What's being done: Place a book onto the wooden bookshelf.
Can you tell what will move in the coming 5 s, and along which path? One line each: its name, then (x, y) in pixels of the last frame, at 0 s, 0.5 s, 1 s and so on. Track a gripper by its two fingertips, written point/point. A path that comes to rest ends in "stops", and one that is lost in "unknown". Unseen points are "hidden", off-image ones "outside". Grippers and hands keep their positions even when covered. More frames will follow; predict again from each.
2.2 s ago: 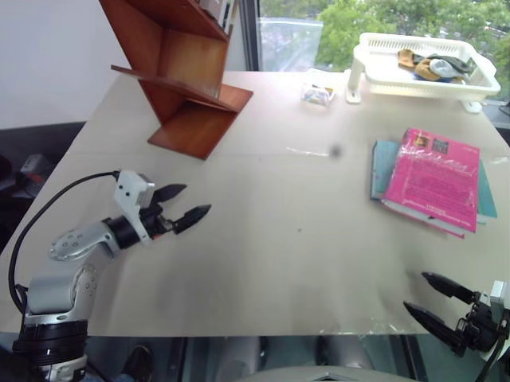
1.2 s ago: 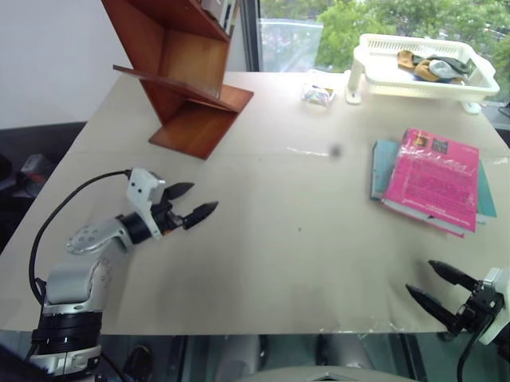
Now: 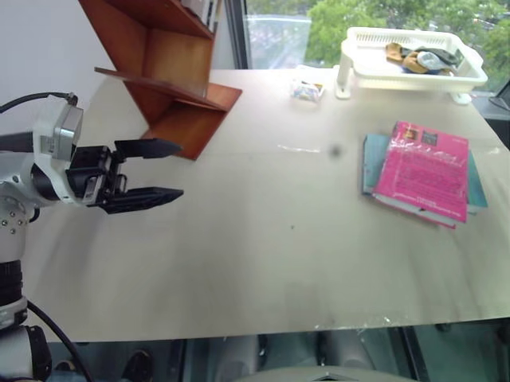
pink book: (424, 173) (416, 169) (410, 166) (393, 169) (361, 178) (319, 200) (302, 220) (301, 221) (297, 222) (286, 222) (278, 221)
teal book: (422, 172) (416, 170) (411, 168) (397, 171) (367, 179) (325, 198) (312, 214) (313, 215) (314, 216) stops
left gripper: (182, 148)/(184, 192) (182, 159)/(183, 200) (178, 164)/(180, 205) (178, 167)/(180, 207) (178, 170)/(181, 210) (179, 174)/(182, 215) (181, 175)/(184, 215) (181, 175)/(185, 214) (181, 176)/(185, 215) (182, 181)/(187, 218) (200, 189)/(204, 214)
right gripper: outside (467, 164)/(488, 166) (450, 163)/(473, 166) (432, 168)/(456, 168) (399, 177)/(423, 173) (357, 193)/(381, 185) (342, 211)/(370, 201) (356, 209)/(380, 191) (354, 223)/(369, 194) (331, 242)/(337, 206) (342, 243)/(349, 206)

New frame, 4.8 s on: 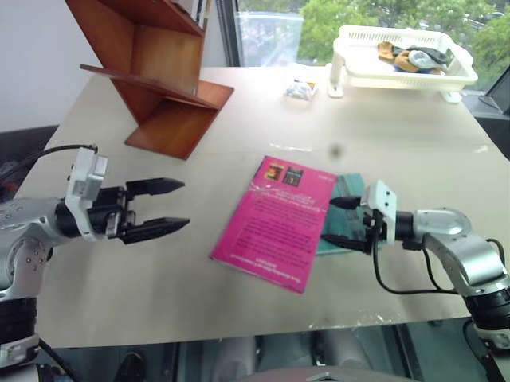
pink book: (277, 221) (280, 220) (281, 220) (281, 220) (272, 217) (309, 119) (259, 40) (199, 33) (169, 48) (152, 58) (157, 69)
left gripper: (186, 185)/(190, 220) (222, 195)/(224, 205) (243, 208)/(237, 213) (257, 213)/(250, 216) (244, 213)/(239, 215) (269, 146)/(263, 144) (222, 65)/(215, 45) (167, 53)/(163, 33) (159, 60)/(155, 40) (152, 70)/(151, 45) (133, 78)/(135, 42)
right gripper: (320, 236)/(328, 201) (374, 253)/(381, 214) (394, 273)/(406, 220) (423, 267)/(435, 205) (426, 265)/(436, 205) (446, 225)/(461, 176) (484, 189)/(495, 145) (481, 185)/(491, 142) (484, 193)/(495, 150) (492, 196)/(507, 153) (494, 196)/(508, 154)

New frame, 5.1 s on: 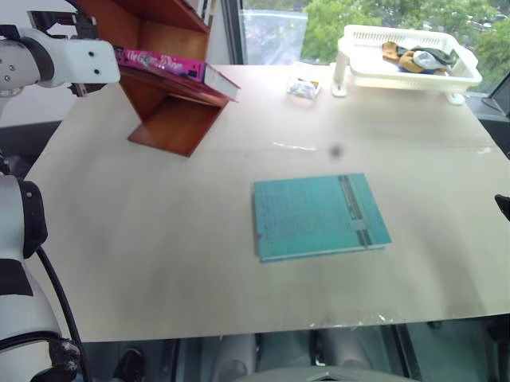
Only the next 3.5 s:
pink book: (158, 72) (156, 73) (154, 74) (159, 74) (156, 72) (149, 71) stops
left gripper: (129, 80)/(131, 41) (150, 84)/(155, 72) (186, 93)/(195, 113) (232, 109)/(247, 145) (225, 92)/(256, 114) (210, 87)/(247, 102) (210, 130)/(240, 148) (206, 179)/(229, 196)
right gripper: (494, 197)/(508, 154) (498, 194)/(508, 153) (502, 192)/(508, 152) (507, 190)/(508, 152) (504, 194)/(508, 155) (499, 198)/(508, 158) (487, 216)/(498, 177) (471, 242)/(479, 204)

